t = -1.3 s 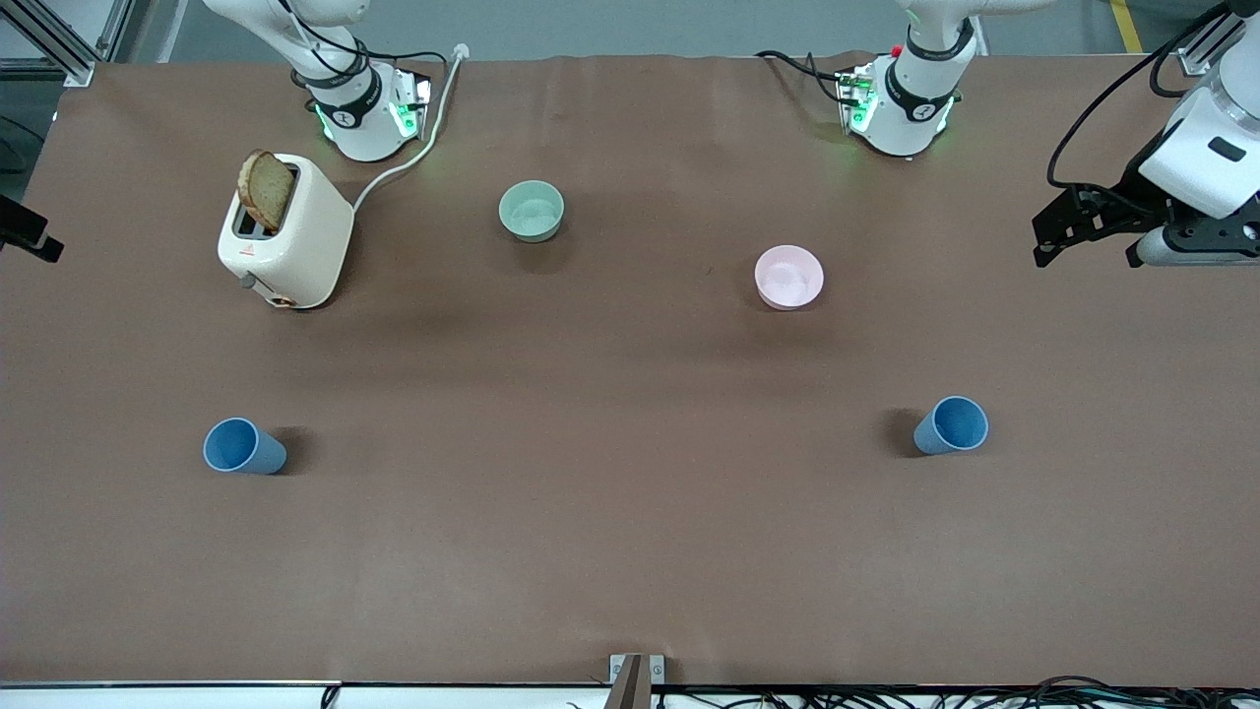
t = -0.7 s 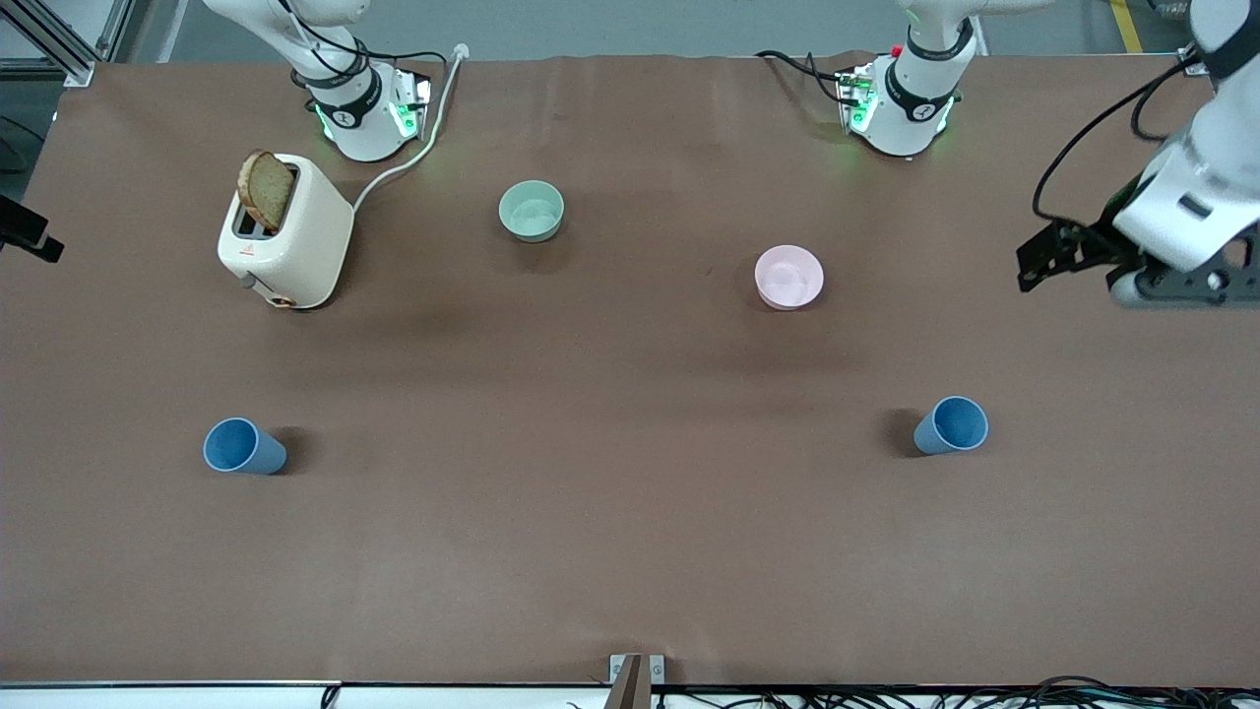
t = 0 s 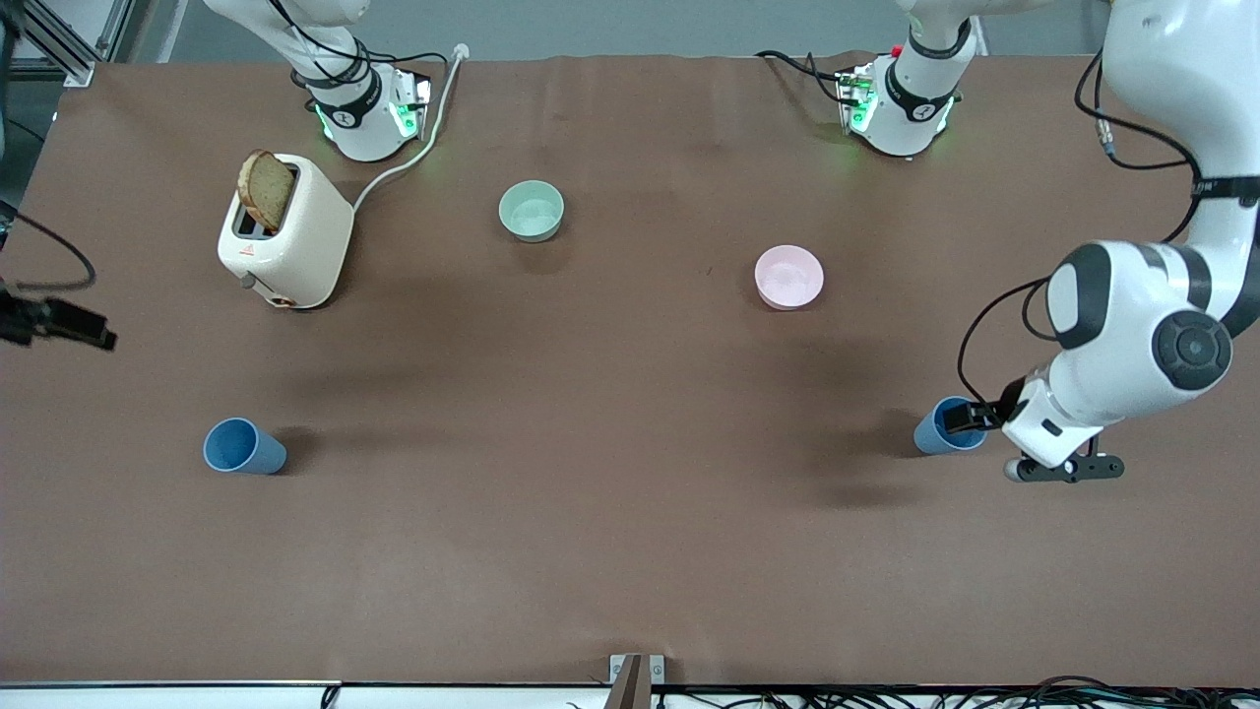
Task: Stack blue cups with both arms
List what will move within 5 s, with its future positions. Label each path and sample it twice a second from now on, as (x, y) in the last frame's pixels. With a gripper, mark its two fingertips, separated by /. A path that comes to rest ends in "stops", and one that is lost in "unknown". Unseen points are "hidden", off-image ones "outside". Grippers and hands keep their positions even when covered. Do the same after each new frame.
blue cup: (951, 425) (949, 425) (928, 423) (848, 414) (742, 384) (665, 360) (646, 363) stops
blue cup: (244, 447) (244, 447) (244, 447) (244, 447) (244, 447) (240, 451) (261, 455) (386, 432) (533, 375) (596, 347) (616, 348)
robot's left gripper: (952, 428)/(1011, 425) (951, 434)/(995, 432) (959, 430)/(971, 430) (912, 432)/(914, 432) (751, 380)/(754, 380) (673, 356)/(675, 355) (664, 364)/(667, 363) (654, 368)/(675, 364) (702, 375)/(762, 360) (867, 348)/(943, 335) (998, 267)/(1088, 268)
robot's right gripper: (32, 337)/(109, 342) (111, 430)/(174, 431) (160, 435)/(217, 437) (178, 452)/(232, 453) (204, 451)/(228, 451) (211, 454)/(213, 454) (230, 454)/(232, 454) (361, 439)/(364, 439) (513, 377)/(516, 377) (606, 336)/(609, 336) (623, 342)/(626, 343)

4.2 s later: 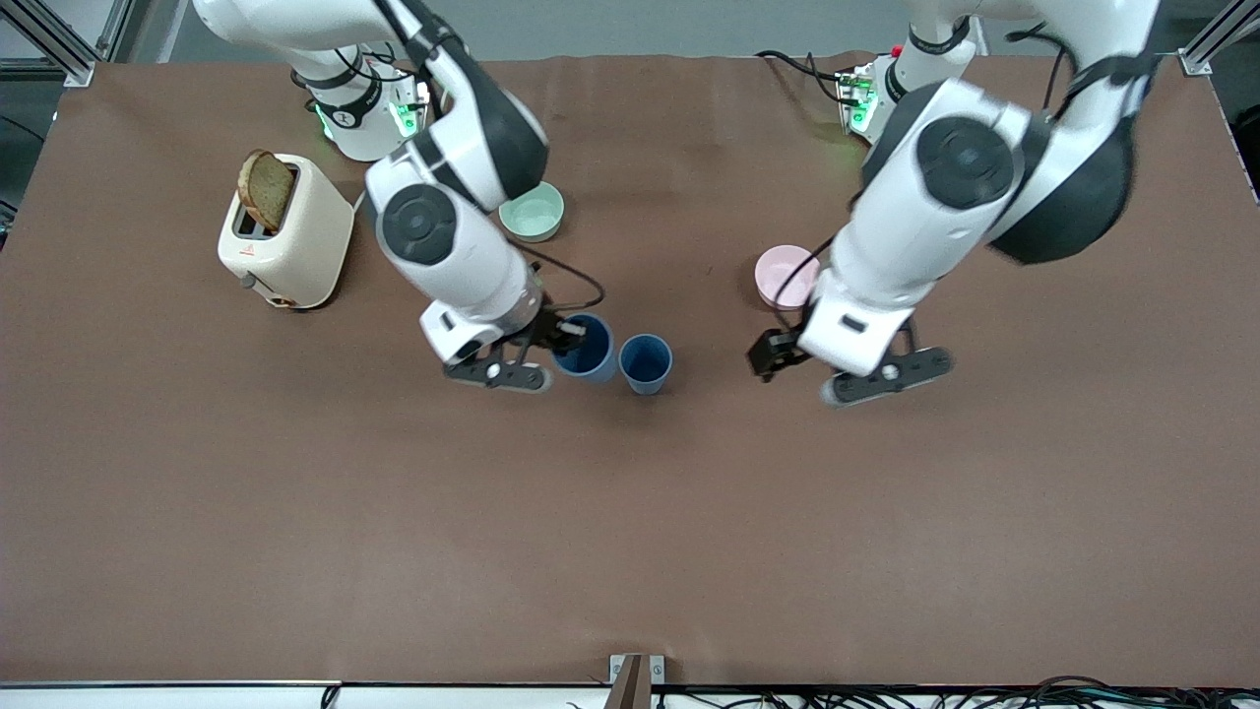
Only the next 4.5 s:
blue cup: (585, 347) (604, 347) (623, 348) (642, 349) stops
robot's left gripper: (762, 375)/(828, 357) (941, 319)/(1024, 310) (1011, 244)/(1099, 248) (1029, 228)/(1115, 230) stops
robot's right gripper: (557, 350)/(560, 351) (613, 338)/(616, 338) (624, 341)/(627, 341) (615, 347)/(618, 347) (612, 348)/(614, 348) (613, 345)/(618, 345) (601, 342)/(635, 345) (457, 369)/(519, 387) (227, 366)/(290, 392) (15, 269)/(91, 284)

